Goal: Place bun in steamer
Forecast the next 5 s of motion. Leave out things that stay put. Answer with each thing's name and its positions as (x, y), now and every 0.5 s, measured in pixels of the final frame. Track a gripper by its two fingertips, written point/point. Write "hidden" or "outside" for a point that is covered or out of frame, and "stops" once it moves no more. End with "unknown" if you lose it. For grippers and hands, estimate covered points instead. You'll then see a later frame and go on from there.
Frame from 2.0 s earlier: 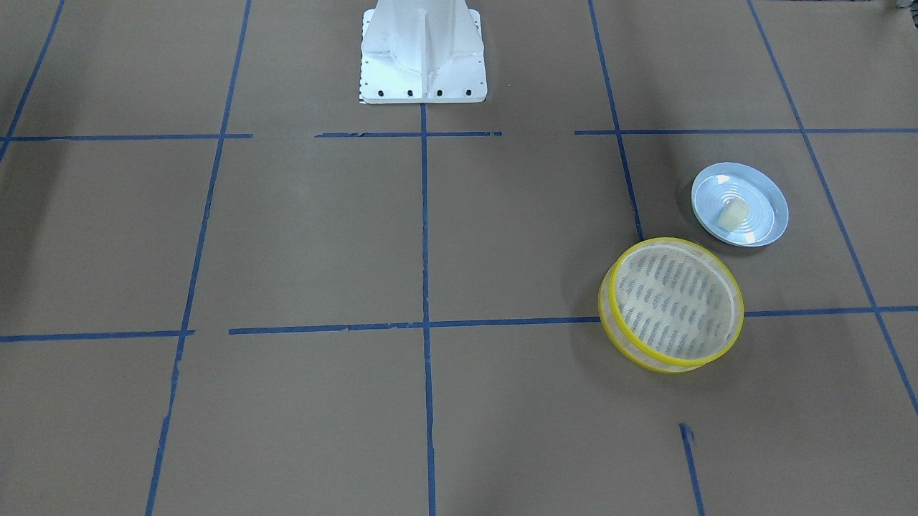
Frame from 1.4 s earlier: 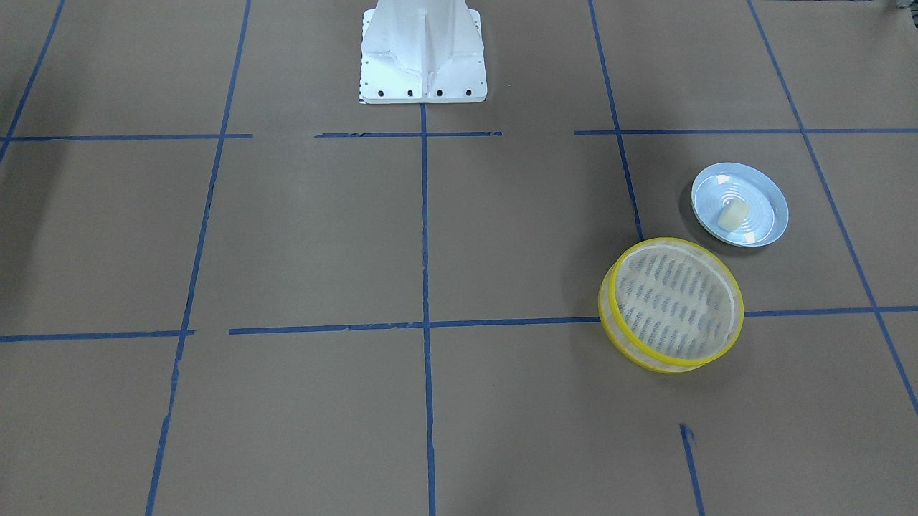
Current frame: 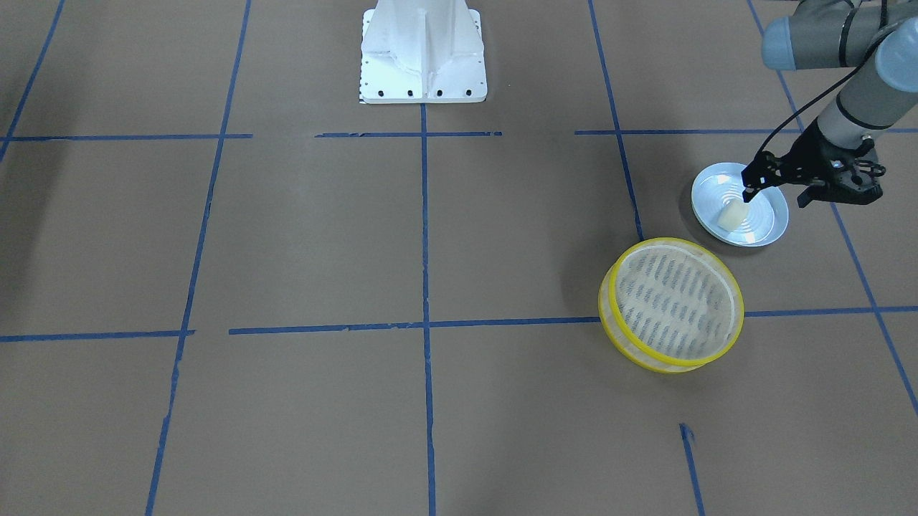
white bun: (732, 215) (732, 215) (732, 215) (732, 215) (732, 215) (731, 216) (730, 216) (729, 214) (738, 207) (743, 206) (722, 235)
robot's left gripper: (796, 205)/(745, 200) (770, 209)/(723, 203) (762, 211)/(716, 204) (757, 214)/(712, 207) (751, 215)/(711, 208) (746, 216)/(712, 210) (736, 216)/(718, 213) (733, 215)/(720, 212) (734, 204)/(722, 201) (760, 198)/(748, 196) (780, 216)/(765, 214)

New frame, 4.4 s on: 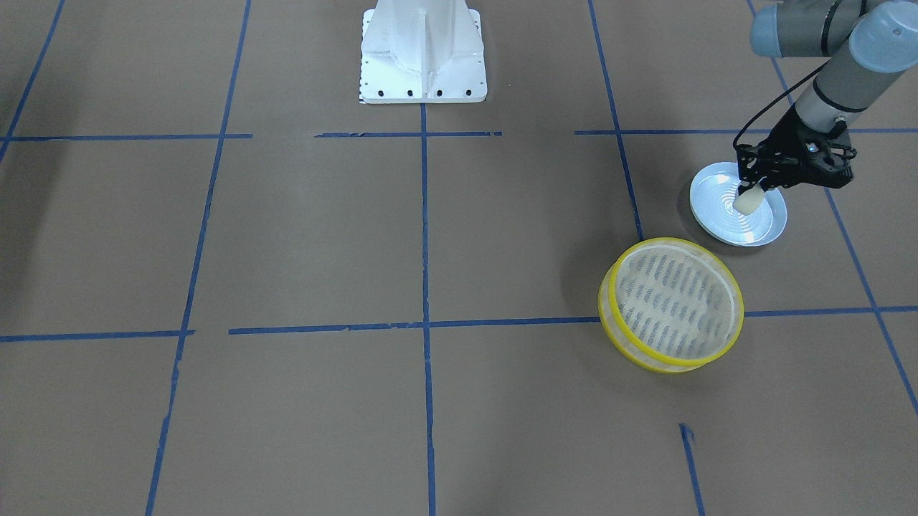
white bun: (749, 199) (727, 228) (706, 256) (686, 281) (674, 286) (667, 291) stops
robot's left gripper: (749, 198)/(738, 196) (781, 212)/(767, 210) (751, 235)/(736, 233) (693, 278)/(679, 275) (671, 288)/(658, 286) (673, 293)/(659, 291) (694, 294)/(644, 284) (735, 283)/(676, 272) (908, 234)/(844, 219) outside outside

